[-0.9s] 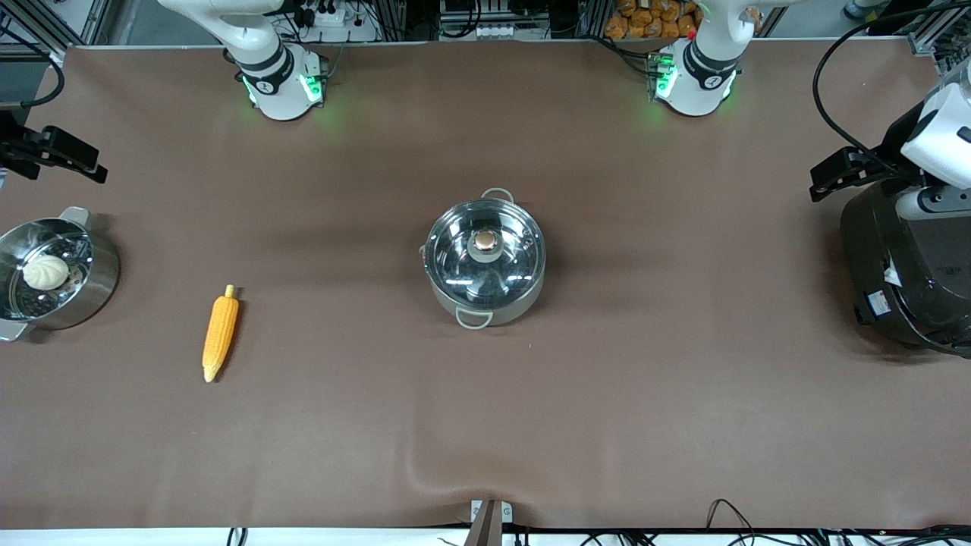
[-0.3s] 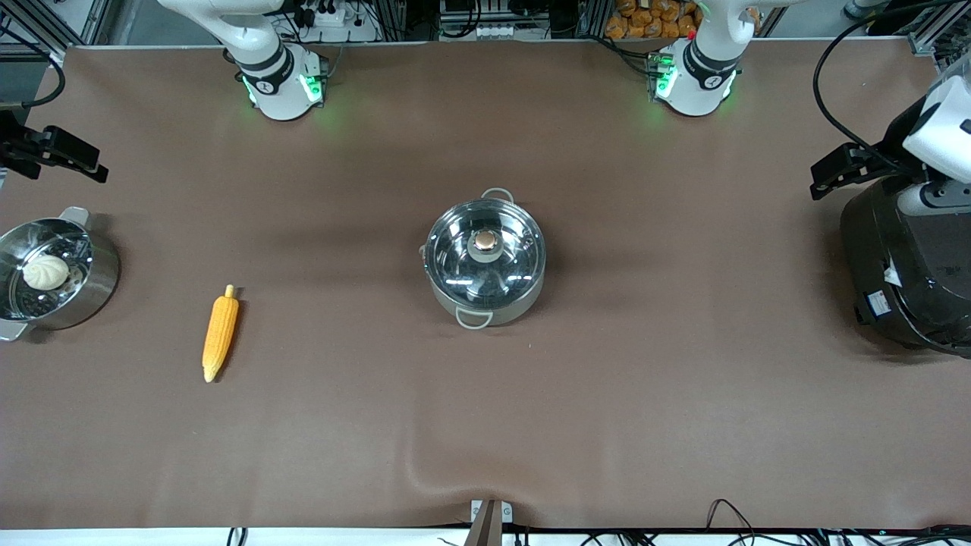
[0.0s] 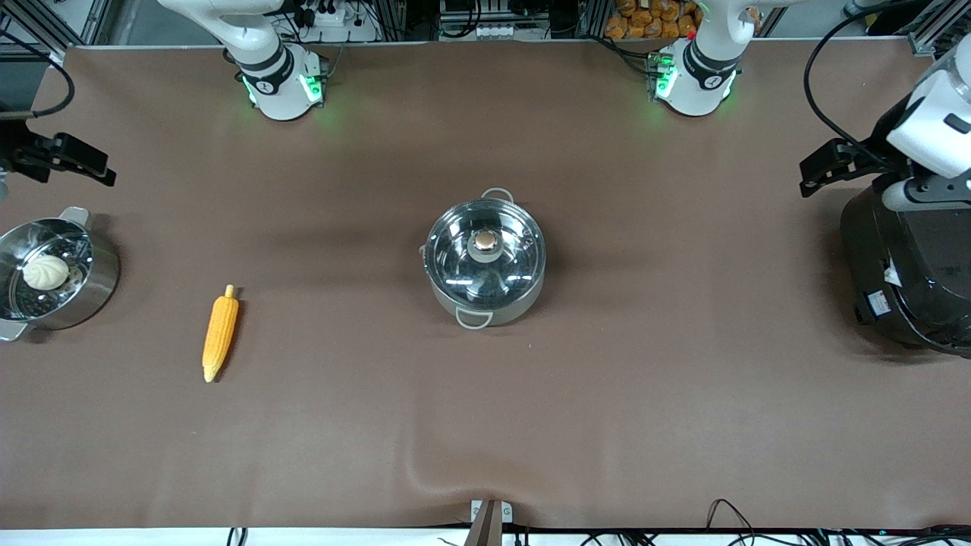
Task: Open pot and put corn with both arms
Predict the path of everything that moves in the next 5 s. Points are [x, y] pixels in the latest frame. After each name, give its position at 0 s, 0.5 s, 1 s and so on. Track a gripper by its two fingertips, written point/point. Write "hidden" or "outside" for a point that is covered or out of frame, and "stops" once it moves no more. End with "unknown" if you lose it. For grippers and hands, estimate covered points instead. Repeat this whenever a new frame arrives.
yellow corn cob: [220, 334] [220, 334] [220, 334] [220, 334] [220, 334] [221, 331] [226, 322] [230, 312] [294, 290] [394, 261] [465, 245]
glass pot lid: [484, 252] [484, 252] [484, 252] [484, 252] [484, 252] [494, 252] [537, 252] [581, 253] [629, 253] [681, 252] [712, 255]
robot's left gripper: [805, 193]/[872, 190] [686, 201]/[746, 191] [516, 225]/[563, 203] [472, 244]/[513, 224] [462, 245]/[502, 228] [470, 248]/[501, 235] [474, 248]/[495, 239] [530, 252]/[555, 240] [657, 239]/[685, 229] [730, 246]/[755, 238] [713, 255]/[735, 247]
robot's right gripper: [53, 179]/[113, 182] [111, 224]/[163, 227] [162, 287]/[205, 287] [192, 313]/[231, 311] [198, 320]/[237, 319] [204, 330]/[240, 328] [215, 326]/[233, 325] [227, 313]/[237, 312] [304, 280]/[306, 279] [430, 234]/[433, 233] [458, 258]/[460, 256]

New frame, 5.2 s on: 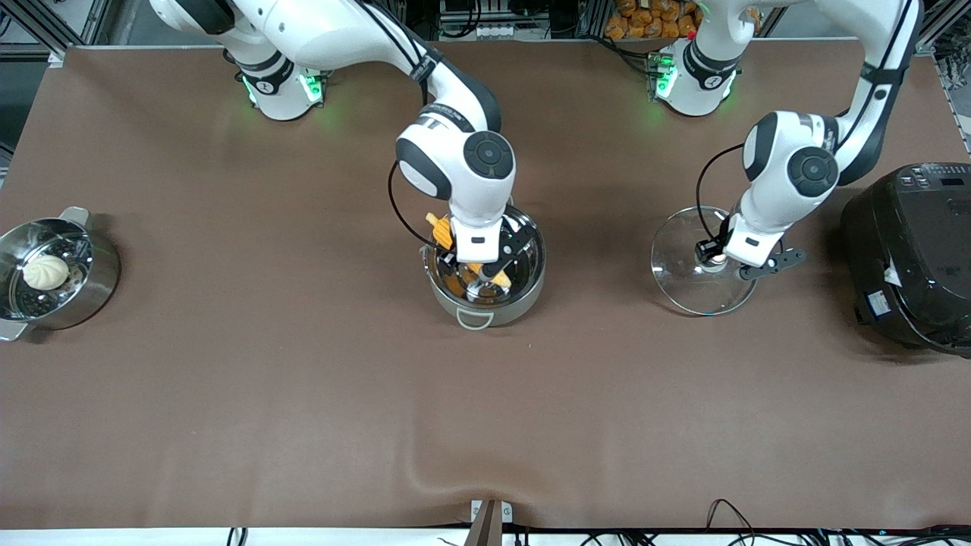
glass pot lid: [706, 261] [701, 268] [695, 278] [690, 283] stops
robot's left gripper: [706, 260]/[726, 253] [703, 264]/[722, 257] [691, 277]/[711, 272] [687, 285]/[716, 277] [713, 256]/[763, 244] [753, 222]/[812, 207] [746, 210]/[808, 197] [756, 201]/[819, 187] [840, 171]/[910, 163] [852, 174]/[920, 165] [839, 180]/[907, 173]
robot's right gripper: [461, 261]/[463, 260] [471, 263]/[473, 261] [473, 263]/[479, 256] [465, 271]/[488, 248] [452, 285]/[484, 259] [390, 285]/[434, 263] [239, 295]/[291, 278] [191, 272]/[241, 261] [120, 238]/[173, 236] [67, 207]/[128, 206] [47, 202]/[110, 201]

